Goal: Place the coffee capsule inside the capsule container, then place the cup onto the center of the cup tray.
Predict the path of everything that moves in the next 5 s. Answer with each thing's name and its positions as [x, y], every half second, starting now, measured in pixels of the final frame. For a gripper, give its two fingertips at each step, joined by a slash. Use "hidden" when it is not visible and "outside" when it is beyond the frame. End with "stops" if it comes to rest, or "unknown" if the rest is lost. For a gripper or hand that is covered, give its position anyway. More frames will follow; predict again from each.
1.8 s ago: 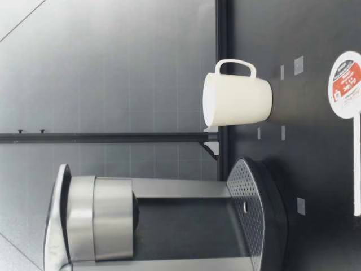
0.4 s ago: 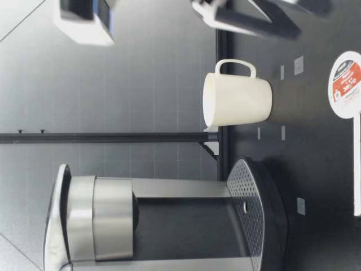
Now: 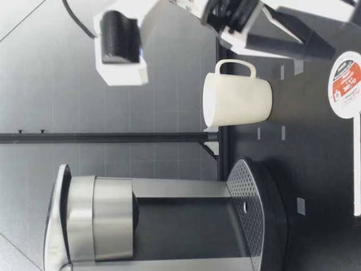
white coffee capsule with red label: [350, 86] [350, 86] [350, 86] [350, 86] [344, 94] [322, 105] [230, 106] [210, 105] [222, 99] [228, 96] [233, 95]
right gripper: [360, 27]/[333, 54] [360, 53]/[339, 72] [360, 75]/[334, 92] [360, 75]/[342, 95] [360, 82]/[337, 99] [333, 95]/[305, 106] [223, 96]/[208, 99] [201, 97]/[190, 98] [213, 92]/[201, 93] [221, 89]/[208, 91] [226, 87]/[212, 89]
left gripper: outside outside outside outside outside outside [65, 247]/[63, 245] [74, 233]/[71, 231] [75, 211]/[72, 210] [73, 204]/[71, 203] [71, 202]/[69, 200]

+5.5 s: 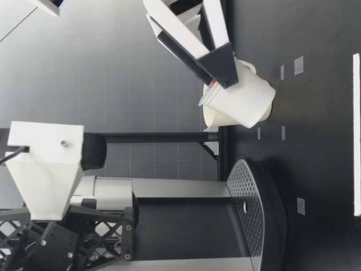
white coffee capsule with red label: [238, 93] [238, 93] [228, 96] [200, 106] [146, 113] [89, 119] [69, 139] [50, 159] [39, 177] [58, 186] [66, 191]
silver coffee machine lid with handle: [69, 219] [58, 219] [48, 220] [39, 222] [33, 225] stops
silver capsule holder: [112, 219] [111, 219] [110, 219] [106, 216] [102, 212] [99, 210] stops
right gripper: [232, 85]/[217, 87] [231, 85]/[217, 87] [221, 88]/[207, 90] [191, 98]/[183, 97] [133, 104]/[138, 99] [73, 110]/[92, 102] [57, 135]/[72, 127] [41, 159]/[51, 151] [33, 181]/[39, 173] [54, 191]/[58, 183] [68, 199]/[71, 191]
left gripper: [69, 199]/[67, 198] [41, 203]/[39, 202] [14, 213]/[12, 211] outside outside outside outside outside outside outside outside

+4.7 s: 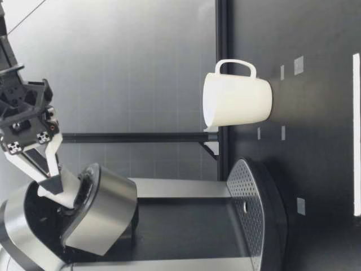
white coffee capsule with red label: [61, 187] [67, 192] [72, 194] [74, 195] [74, 197] [74, 199] hidden hidden hidden hidden hidden
silver coffee machine lid with handle: [30, 226] [32, 226] [32, 226] [32, 226] [32, 225] [40, 223] [55, 221] [64, 220] [69, 219] stops
silver capsule holder: [99, 210] [99, 210] [99, 210] [99, 210] [100, 211] [105, 214] [110, 219] stops
right gripper: [59, 193]/[63, 186] [65, 197]/[69, 191] [54, 192]/[64, 192] [25, 163]/[33, 164] [0, 121]/[6, 118] outside outside outside outside [21, 90]/[27, 84] [73, 76]/[77, 72]
left gripper: outside outside outside outside outside outside [9, 249]/[12, 251] [25, 221]/[28, 223] [29, 208]/[33, 210] [11, 226]/[15, 228] outside

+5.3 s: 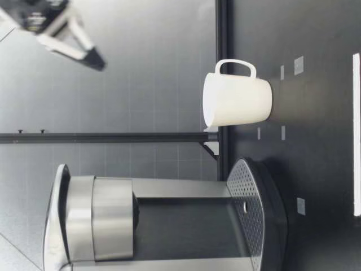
cream mug: [237, 97] [237, 97] [237, 97] [237, 97] [237, 97] [237, 98] [231, 100] [200, 128] [197, 175] [209, 189] [214, 193]
right gripper: [103, 68]/[104, 66] [161, 65]/[162, 63] [186, 66]/[187, 64] [204, 69]/[204, 68] [221, 70]/[219, 70] [230, 73]/[228, 72] [227, 75]/[225, 74] [195, 100]/[195, 98] [193, 148]/[193, 146] [203, 163]/[203, 161] [206, 167]/[206, 166]

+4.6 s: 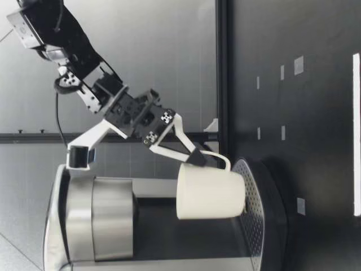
cream mug: [210, 190] [214, 193] [217, 196] stops
right gripper: [204, 164]/[205, 162] [206, 168]/[207, 166] [209, 171]/[208, 169] [206, 161]/[211, 157] [183, 125]/[184, 123] [172, 105]/[174, 103] [168, 96]/[169, 95] [169, 95]/[171, 93] stops
left gripper: outside outside outside outside outside [26, 220]/[29, 223] [31, 220]/[34, 222] [40, 217]/[42, 220] [41, 215]/[43, 218] [35, 211]/[37, 214] [31, 203]/[33, 206]

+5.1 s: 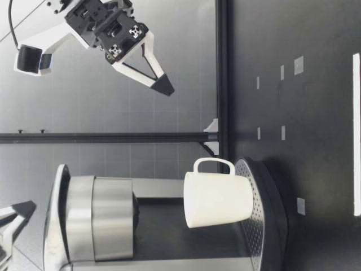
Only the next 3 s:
right gripper: [171, 94]/[173, 92] [173, 93]/[175, 91] [180, 88]/[182, 86] [139, 89]/[142, 86] [87, 73]/[91, 70] [40, 55]/[47, 53] [3, 60]/[11, 59]
left gripper: [33, 202]/[35, 205] [46, 199]/[47, 202] [46, 198]/[48, 201] outside outside outside [1, 211]/[4, 211]

